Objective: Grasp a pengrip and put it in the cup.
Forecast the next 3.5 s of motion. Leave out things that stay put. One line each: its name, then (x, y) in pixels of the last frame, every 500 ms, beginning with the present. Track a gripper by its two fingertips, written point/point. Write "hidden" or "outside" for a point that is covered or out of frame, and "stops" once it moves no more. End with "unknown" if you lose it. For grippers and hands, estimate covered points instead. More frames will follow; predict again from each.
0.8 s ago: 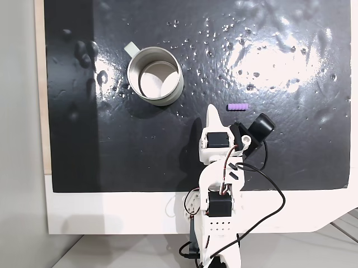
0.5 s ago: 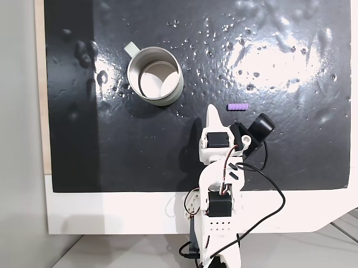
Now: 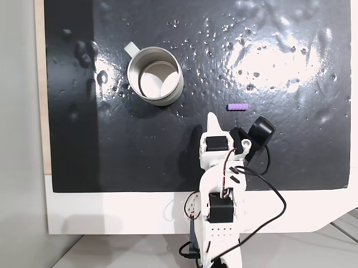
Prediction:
purple pen grip: (238, 107) (238, 107) (238, 107) (238, 107) (238, 108) (237, 115) (234, 110) (216, 89)
gripper: (216, 113)/(216, 113) (243, 109)/(244, 105) (246, 109)/(250, 94) (242, 117)/(245, 101) (240, 118)/(242, 108) (241, 117)/(241, 116) (244, 108)/(244, 107) (202, 75)/(202, 74)

